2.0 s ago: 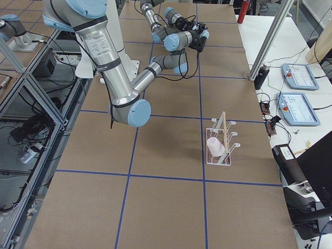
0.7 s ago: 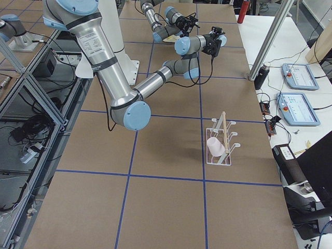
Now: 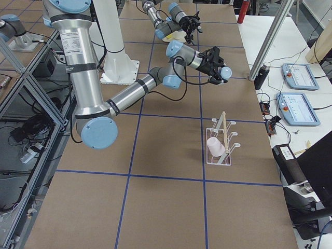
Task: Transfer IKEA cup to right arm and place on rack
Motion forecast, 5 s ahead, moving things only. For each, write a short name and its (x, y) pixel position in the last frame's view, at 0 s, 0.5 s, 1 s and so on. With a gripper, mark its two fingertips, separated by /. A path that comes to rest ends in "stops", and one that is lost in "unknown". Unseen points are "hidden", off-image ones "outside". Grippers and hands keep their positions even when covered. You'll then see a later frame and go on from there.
light blue cup: (225, 73) (221, 88) (217, 103) (214, 116) (214, 119) (215, 122) (214, 125) (214, 127) (214, 129) (214, 131) (215, 134)
robot's right gripper: (228, 68)/(227, 80) (225, 93)/(224, 103) (220, 105)/(219, 114) (220, 112)/(220, 120) (221, 117)/(220, 124) (221, 118)/(220, 126) (220, 120)/(220, 128) (220, 123)/(219, 131) (220, 124)/(219, 132) (220, 125)/(219, 133) (219, 123)/(218, 133)

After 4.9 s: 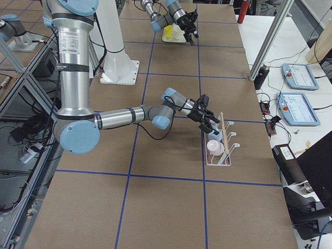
robot's left gripper: (194, 44)/(197, 37) (193, 43)/(197, 37) (190, 36)/(192, 31) (185, 26)/(185, 25) (181, 19)/(180, 20) (180, 19)/(176, 23) (180, 21)/(175, 25) (180, 23)/(175, 27) (180, 25)/(176, 28) (180, 26)/(177, 29) (180, 27)/(178, 29)
robot's right gripper: (219, 123)/(218, 133) (220, 117)/(219, 128) (216, 103)/(217, 116) (206, 84)/(207, 99) (202, 66)/(201, 81) (198, 59)/(196, 74) (197, 56)/(195, 72) stops

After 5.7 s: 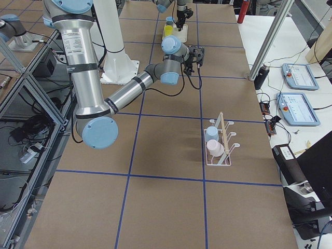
cream white cup: (177, 32) (178, 32) (178, 32) (178, 32) (179, 31) (186, 27) (197, 22) (202, 21) (204, 22) (206, 22) (207, 23)
robot's left gripper: (181, 29)/(179, 31) (181, 28)/(179, 30) (181, 28)/(179, 29) (181, 28)/(179, 29) (180, 28)/(180, 28) (185, 20)/(185, 20) (198, 14)/(198, 14) (201, 19)/(201, 19) (199, 24)/(200, 23) (202, 25)/(202, 24) (204, 25)/(204, 25)
robot's right gripper: (196, 56)/(193, 71) (196, 56)/(193, 71) (196, 56)/(193, 71) (196, 56)/(193, 71) (196, 56)/(193, 71) (196, 55)/(193, 71) (196, 55)/(193, 70) (198, 50)/(195, 65) (203, 42)/(200, 58) (207, 34)/(203, 50) (205, 31)/(201, 47)

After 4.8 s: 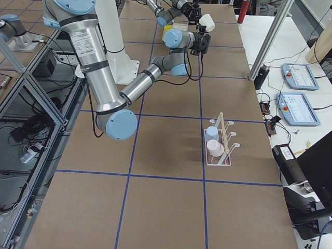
cream white cup: (207, 23) (208, 24) (209, 25) (208, 28) (206, 31) (205, 32) (204, 33) (203, 33) (204, 33) (206, 33) (208, 46)
robot's left gripper: (203, 25)/(203, 24) (205, 27)/(206, 27) (204, 29)/(205, 28) (200, 31)/(201, 31) (197, 34)/(197, 33) (196, 34)/(197, 34) (195, 35)/(196, 34) (195, 35)/(195, 35) (194, 35)/(195, 34) (191, 39)/(198, 28) (190, 40)/(198, 27)
robot's right gripper: (206, 32)/(202, 48) (204, 29)/(200, 44) (206, 23)/(201, 38) (207, 25)/(203, 39) (207, 25)/(203, 40) (208, 25)/(203, 40) (208, 26)/(203, 40) (208, 26)/(203, 40) (208, 29)/(204, 39) (209, 28)/(206, 39) (215, 33)/(212, 44)

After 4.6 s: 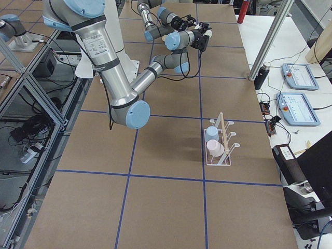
cream white cup: (206, 33) (209, 50) (213, 68) (215, 84) (213, 99) (211, 114) (211, 115) (210, 116) (210, 117) stops
robot's left gripper: (190, 40)/(198, 27) (190, 40)/(197, 27) (192, 43)/(197, 31) (194, 44)/(198, 34) (190, 40)/(194, 32) stops
robot's right gripper: (211, 28)/(207, 39) (216, 38)/(214, 49) (222, 60)/(220, 70) (221, 82)/(219, 91) (219, 104)/(217, 111) (219, 111)/(217, 117) (218, 112)/(215, 119) (217, 112)/(215, 118) (217, 113)/(215, 119) (217, 114)/(214, 120) (216, 115)/(214, 122)

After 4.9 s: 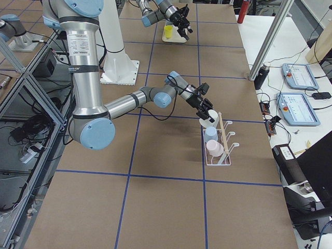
robot's left gripper: (188, 38)/(192, 32) (188, 39)/(192, 32) (189, 37)/(193, 30) (191, 25)/(193, 21) (188, 13)/(187, 13) (179, 9)/(177, 12) (176, 8)/(172, 12) (176, 9)/(172, 13) (175, 9)/(172, 14) stops
robot's right gripper: (216, 115)/(214, 121) (215, 114)/(212, 122) (214, 104)/(211, 113) (210, 83)/(209, 94) (204, 61)/(203, 73) (199, 47)/(198, 60) (196, 44)/(194, 58) stops

